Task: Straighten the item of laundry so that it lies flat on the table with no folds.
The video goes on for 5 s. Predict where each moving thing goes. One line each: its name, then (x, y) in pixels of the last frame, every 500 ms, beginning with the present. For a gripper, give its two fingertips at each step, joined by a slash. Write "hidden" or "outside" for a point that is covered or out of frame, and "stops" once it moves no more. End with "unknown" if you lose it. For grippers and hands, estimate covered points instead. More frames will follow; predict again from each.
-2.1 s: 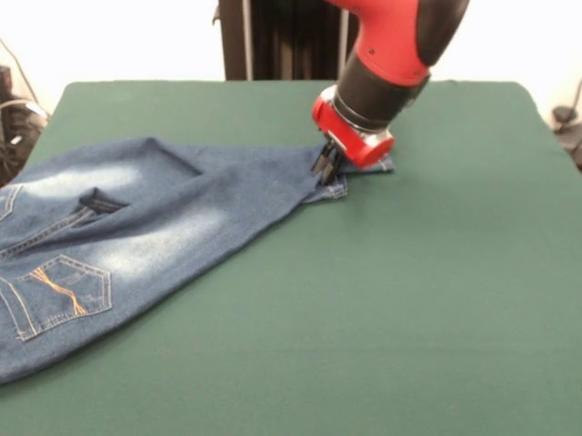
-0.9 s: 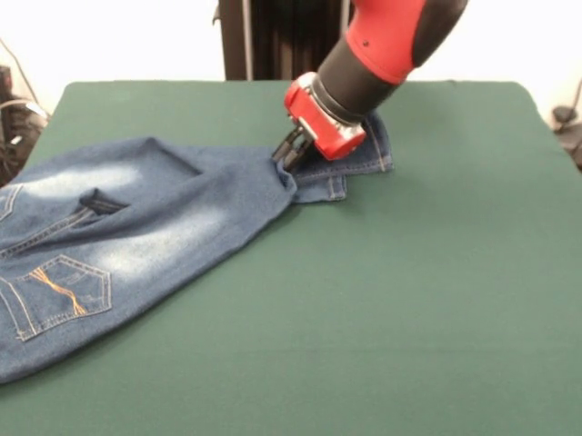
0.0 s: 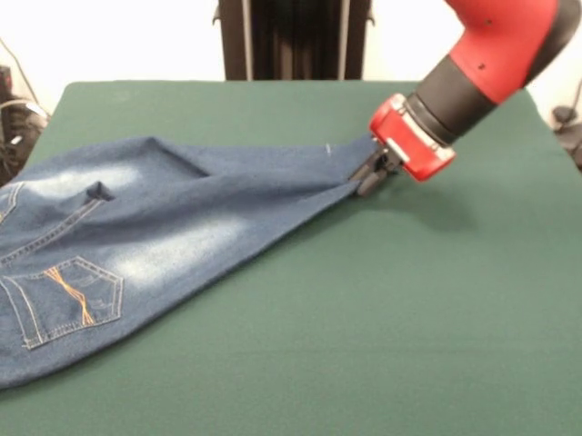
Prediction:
blue denim jeans: (148, 230) (152, 233) (156, 237) (159, 241) (160, 242) (164, 244) (169, 246) stops
gripper: (356, 189)/(356, 189) (370, 200)/(370, 200) (387, 225)/(387, 225) (392, 244)/(392, 244) (394, 249)/(394, 249) (406, 254)/(406, 254) (414, 256)/(414, 256) (459, 271)/(435, 244) (517, 272)/(488, 247) (517, 211)/(485, 186) (434, 158)/(408, 133)

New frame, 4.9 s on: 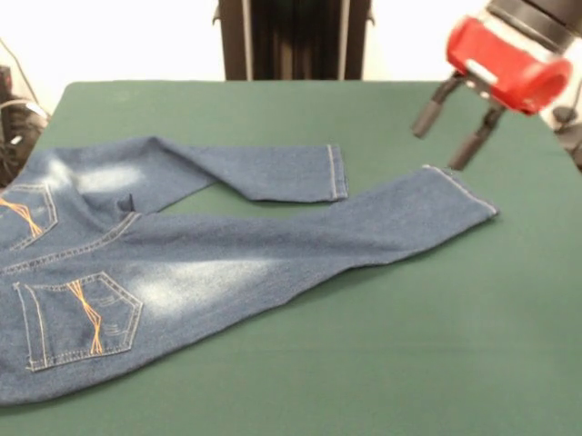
gripper: (444, 160)/(417, 135) (387, 174)/(366, 149) (374, 178)/(356, 153) (364, 173)/(349, 147) (361, 172)/(347, 146) (346, 170)/(333, 143) (318, 167)/(307, 140) (296, 180)/(286, 154) (282, 193)/(271, 169) (280, 201)/(268, 180) (281, 199)/(281, 199)

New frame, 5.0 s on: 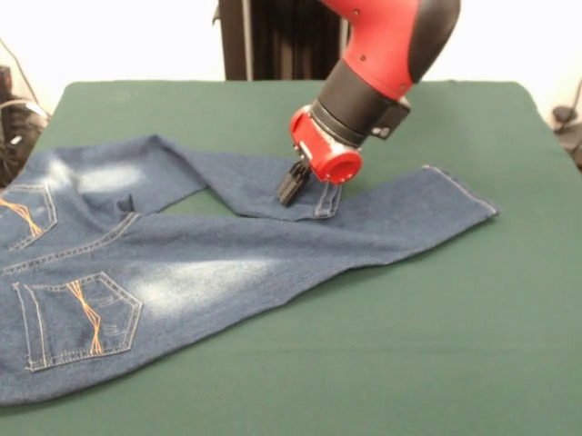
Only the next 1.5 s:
gripper: (281, 199)/(281, 199) (282, 199)/(282, 199) (292, 200)/(292, 200) (327, 194)/(327, 194)

